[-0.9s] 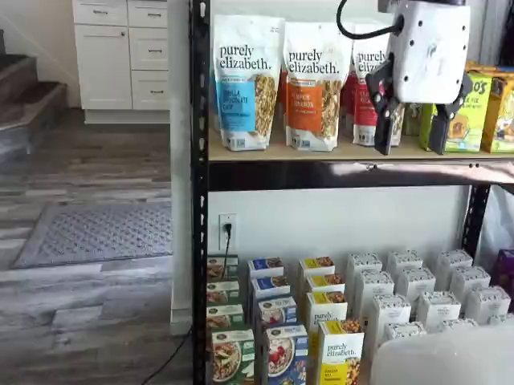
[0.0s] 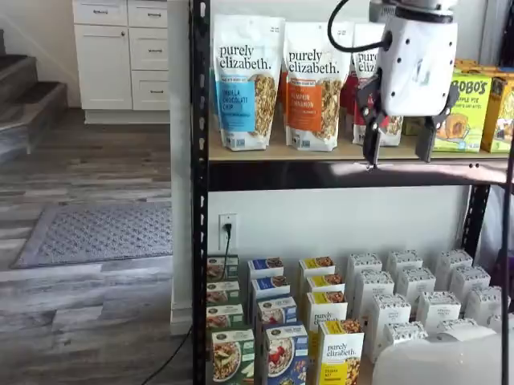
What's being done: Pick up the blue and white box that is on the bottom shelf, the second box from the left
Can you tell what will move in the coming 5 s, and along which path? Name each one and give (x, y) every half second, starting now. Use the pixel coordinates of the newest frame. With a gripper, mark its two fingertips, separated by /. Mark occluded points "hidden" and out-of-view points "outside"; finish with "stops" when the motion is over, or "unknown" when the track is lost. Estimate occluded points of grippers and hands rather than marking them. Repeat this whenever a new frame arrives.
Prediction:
white robot gripper with black fingers: (372, 164)/(424, 161) (353, 194)/(403, 191) (340, 220)/(388, 217) (328, 239)/(374, 236) (315, 259)/(360, 257) (303, 281)/(345, 279) (296, 300)/(337, 298) (289, 317)/(330, 315) (284, 324)/(324, 321) (280, 327)/(318, 324) (282, 329)/(319, 326)

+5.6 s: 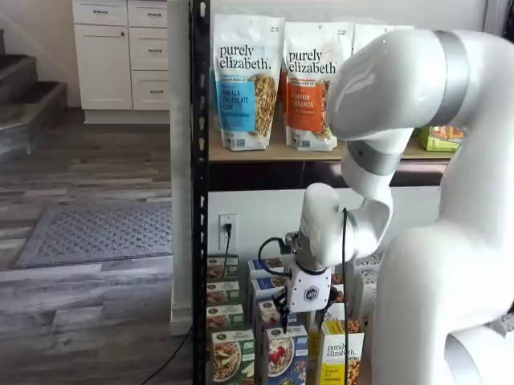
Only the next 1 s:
white robot gripper with black fingers: (284, 332)/(320, 329) (279, 338)/(315, 334) (278, 343)/(312, 339)

